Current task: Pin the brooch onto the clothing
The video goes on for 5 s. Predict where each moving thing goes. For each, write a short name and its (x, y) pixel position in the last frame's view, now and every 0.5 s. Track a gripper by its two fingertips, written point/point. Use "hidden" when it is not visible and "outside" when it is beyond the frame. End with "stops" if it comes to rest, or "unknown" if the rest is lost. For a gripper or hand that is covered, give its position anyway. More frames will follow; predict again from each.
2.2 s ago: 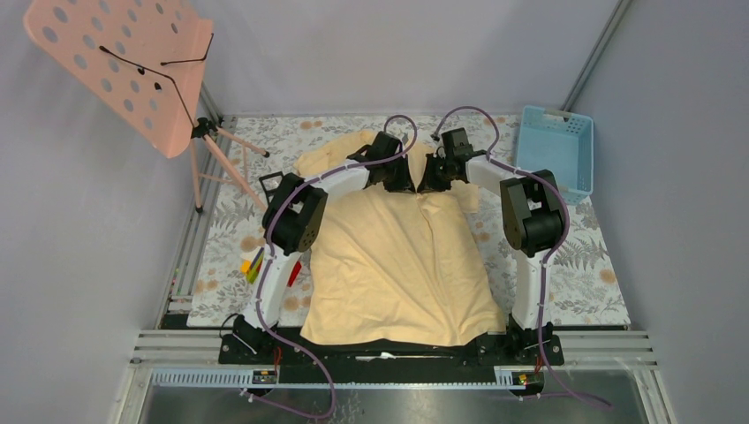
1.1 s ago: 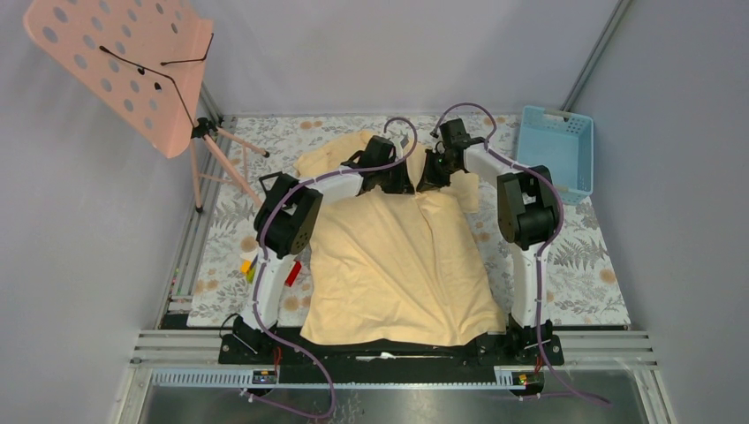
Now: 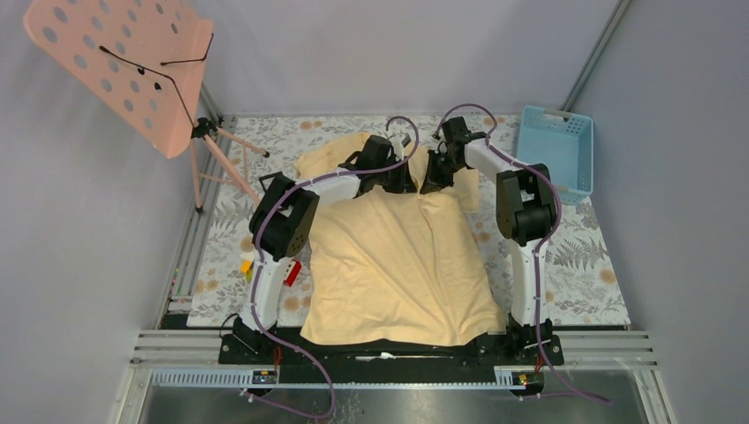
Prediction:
robot's right gripper: (421, 193)/(421, 193) (425, 193)/(437, 196) (445, 187)/(462, 193) (436, 178)/(450, 184) (433, 182)/(445, 187) (432, 184)/(442, 188) (429, 182)/(437, 187) (427, 183)/(437, 189) (437, 176)/(448, 185) (442, 178)/(448, 188) (433, 180)/(437, 187)

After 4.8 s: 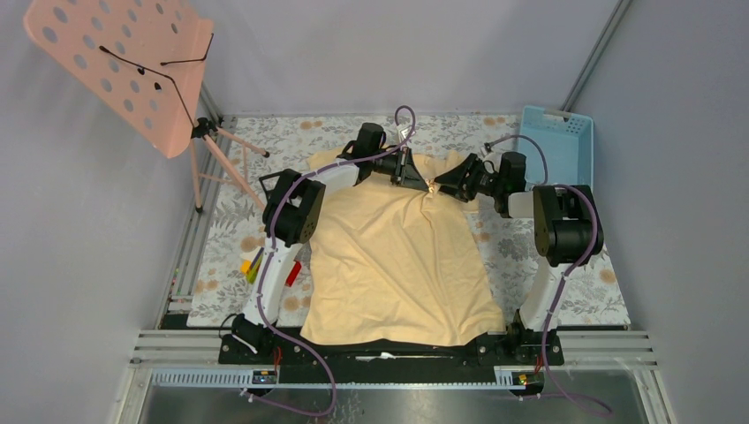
robot's right gripper: (436, 179)/(440, 187) (433, 177)/(438, 186) (439, 180)/(443, 189) (446, 177)/(450, 188) (451, 179)/(454, 189) (445, 185)/(448, 194) (443, 183)/(446, 190) (440, 183)/(443, 190) (435, 184)/(438, 191) stops

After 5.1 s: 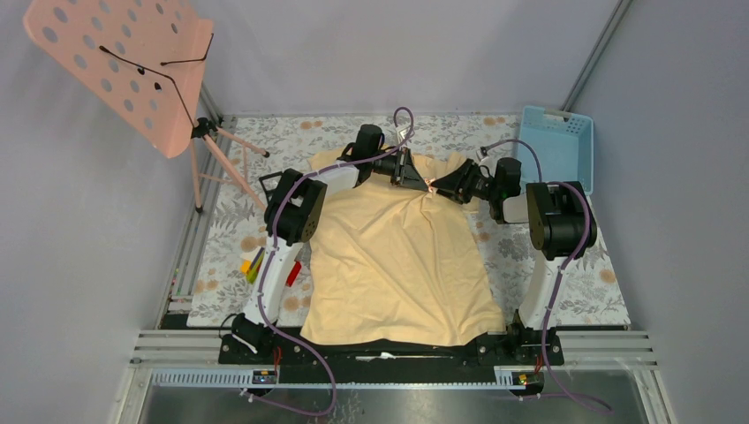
robot's right gripper: (432, 184)/(435, 189) (429, 184)/(433, 189) (429, 184)/(432, 189) (428, 183)/(432, 187) (429, 182)/(433, 186) (429, 181)/(433, 185) (430, 180)/(433, 184) (430, 178)/(434, 182) (431, 178)/(435, 182) (438, 171)/(442, 176) (439, 170)/(445, 176)

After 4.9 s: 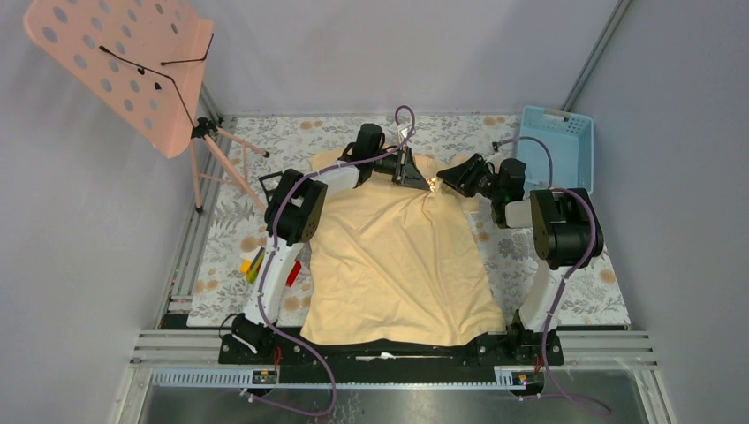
small star-shaped brooch: (435, 183) (428, 193) (425, 199) (425, 199) (426, 198) (426, 198) (426, 198) (426, 198) (417, 198) (411, 196) (411, 196)
robot's left gripper: (430, 188)/(430, 188) (425, 197)/(425, 197) (421, 185)/(436, 194) (376, 169)/(403, 180) (313, 173)/(345, 176) (304, 185)/(334, 187) (303, 189)/(329, 190) (315, 191)/(319, 191) (299, 189)/(300, 188) (292, 181)/(293, 180) (295, 179)/(296, 178)
robot's right gripper: (439, 173)/(443, 177) (442, 170)/(453, 177) (455, 181)/(472, 187) (471, 191)/(490, 198) (471, 203)/(489, 209) (468, 207)/(483, 212) (467, 204)/(482, 209) (466, 206)/(481, 211) (462, 210)/(481, 218) (460, 202)/(479, 211) (454, 203)/(471, 211)

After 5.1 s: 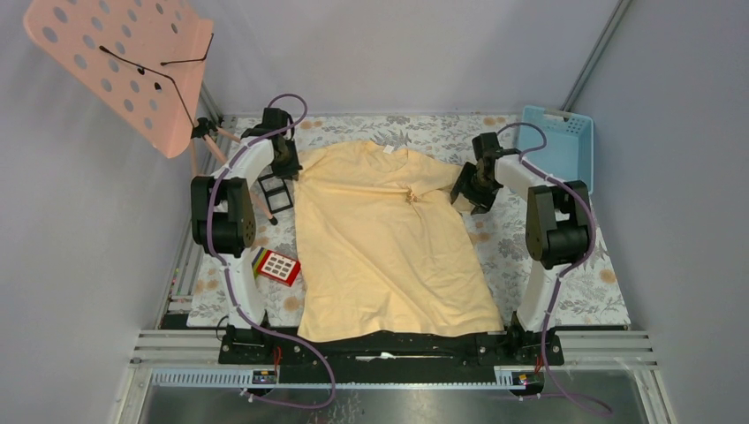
small star-shaped brooch: (411, 196) (411, 196) (411, 196) (411, 196) (411, 196) (413, 195) (434, 176) (435, 188) stops
robot's left gripper: (295, 178)/(296, 178) (294, 166)/(326, 163) (388, 213)/(419, 225) (430, 272)/(455, 295) (439, 299)/(456, 329) (445, 310)/(446, 311) (447, 319)/(447, 320) (441, 301)/(458, 328) (389, 195)/(421, 207) (335, 187)/(366, 186) (327, 180)/(358, 176)
robot's right gripper: (453, 202)/(472, 212) (453, 152)/(481, 160) (451, 169)/(473, 177) (453, 167)/(472, 175) (453, 170)/(470, 177) (459, 177)/(459, 177) (459, 125)/(459, 125) (454, 125)/(472, 138) (470, 140)/(493, 149) (477, 193)/(498, 201) (481, 196)/(498, 202)

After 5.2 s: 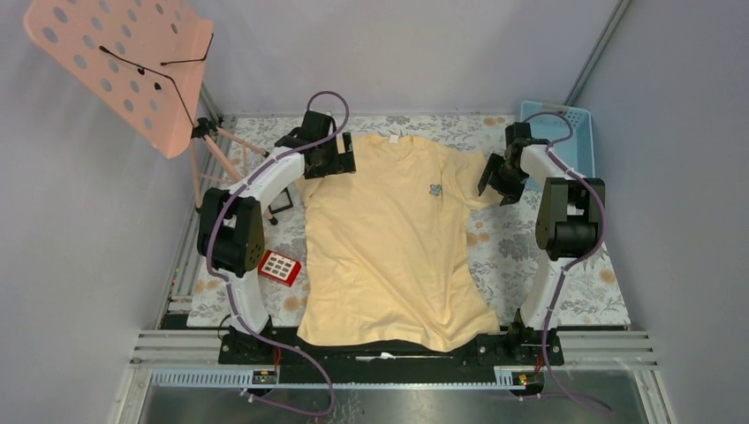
robot's left gripper: (324, 175)/(354, 170) (326, 163)/(353, 155) (313, 172)/(339, 160) (291, 171)/(319, 163) (303, 159)/(332, 153) (314, 159)/(343, 154) (313, 161)/(343, 155) (307, 155)/(338, 148) (304, 163)/(335, 156) (293, 162)/(326, 155) (280, 169)/(317, 168)
robot's right gripper: (481, 194)/(501, 203) (453, 162)/(475, 170) (440, 174)/(462, 181) (441, 173)/(464, 180) (460, 168)/(484, 174) (471, 183)/(493, 185) (485, 189)/(493, 189) (493, 191)/(493, 191) (499, 195)/(500, 195) (485, 180)/(513, 188) (493, 182)/(524, 189)

